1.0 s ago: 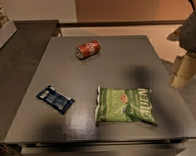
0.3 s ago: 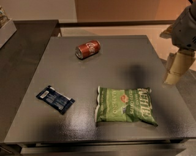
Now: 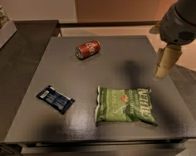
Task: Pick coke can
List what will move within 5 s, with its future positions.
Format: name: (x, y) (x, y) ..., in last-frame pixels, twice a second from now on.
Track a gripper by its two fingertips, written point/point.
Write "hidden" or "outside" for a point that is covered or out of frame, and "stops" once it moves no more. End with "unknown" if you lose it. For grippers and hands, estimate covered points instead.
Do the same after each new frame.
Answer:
robot gripper: (157, 79)/(150, 32) (143, 71)/(135, 27) (131, 62)/(120, 21) (123, 59)/(110, 20) (119, 57)/(104, 21) (112, 55)/(95, 23) (106, 54)/(87, 24) (101, 55)/(80, 27) (98, 58)/(77, 33) (96, 60)/(77, 39) (94, 59)/(78, 42)

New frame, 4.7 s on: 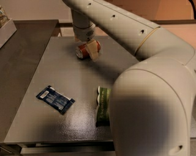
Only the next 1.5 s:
red coke can: (88, 50) (90, 49) (91, 47) (92, 47)
robot gripper: (95, 61)/(77, 41) (94, 59)/(79, 42) (93, 57)/(81, 43) (92, 55)/(83, 43)

